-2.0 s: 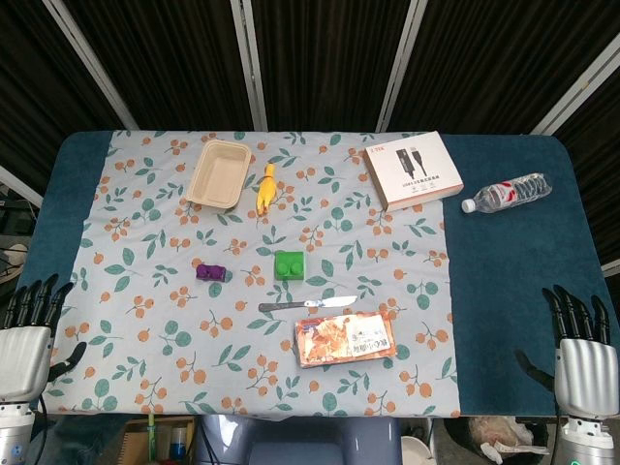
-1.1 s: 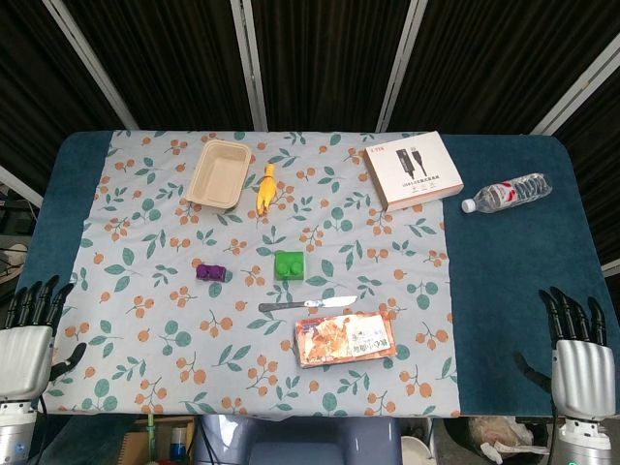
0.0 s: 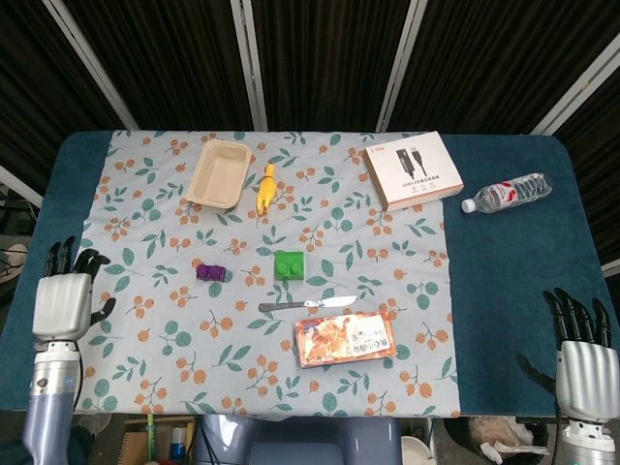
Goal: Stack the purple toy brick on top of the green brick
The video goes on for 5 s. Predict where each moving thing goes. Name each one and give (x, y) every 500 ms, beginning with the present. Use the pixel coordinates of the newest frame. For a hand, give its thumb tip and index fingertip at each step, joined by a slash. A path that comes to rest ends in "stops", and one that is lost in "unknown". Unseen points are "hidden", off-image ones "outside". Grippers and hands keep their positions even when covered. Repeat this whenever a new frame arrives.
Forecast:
left robot hand: (113, 299)/(108, 261) (157, 279)/(159, 243) (183, 278)/(185, 243) (199, 281)/(203, 248) (207, 283)/(212, 253) (210, 284)/(214, 254) (211, 284)/(216, 255) (212, 284)/(217, 256) (213, 284)/(218, 257) (212, 282)/(217, 256) (222, 278)/(226, 251)
right robot hand: (518, 355)/(544, 292) (517, 354)/(542, 292) (514, 353)/(539, 291) (515, 352)/(539, 290) (516, 352)/(540, 290) (514, 353)/(538, 290) (513, 353)/(536, 290) (512, 353)/(534, 290) (511, 353)/(531, 290) (509, 353)/(529, 291) (506, 354)/(526, 292)

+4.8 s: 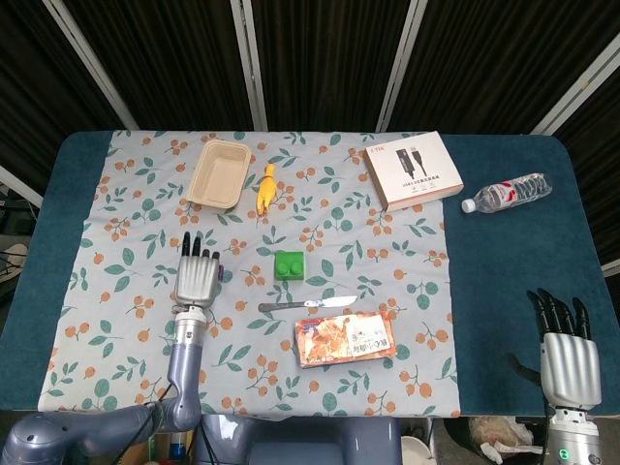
purple toy brick: (209, 271) (236, 262) (255, 252) hidden hidden hidden hidden hidden hidden hidden hidden
left robot hand: (211, 281)/(216, 255) (238, 272)/(240, 244) (257, 263)/(260, 232) (264, 261)/(269, 231) (285, 267)/(289, 238) (304, 274)/(309, 246) (302, 274)/(307, 247) (296, 273)/(301, 246) stops

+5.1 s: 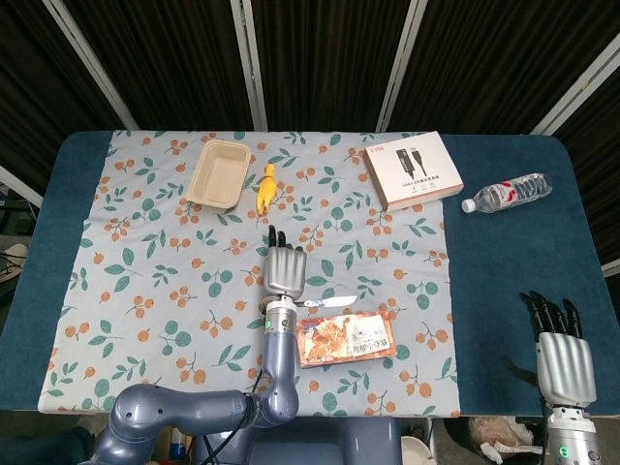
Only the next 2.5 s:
left robot hand: (294, 275)/(299, 249) (296, 276)/(301, 246) (296, 275)/(304, 239) (279, 276)/(287, 238) (127, 299)/(119, 249) (67, 321)/(51, 274)
right robot hand: (503, 357)/(520, 294) (501, 357)/(519, 294) (501, 357)/(519, 294) (498, 358)/(513, 295) (484, 361)/(495, 297) (478, 360)/(486, 296)

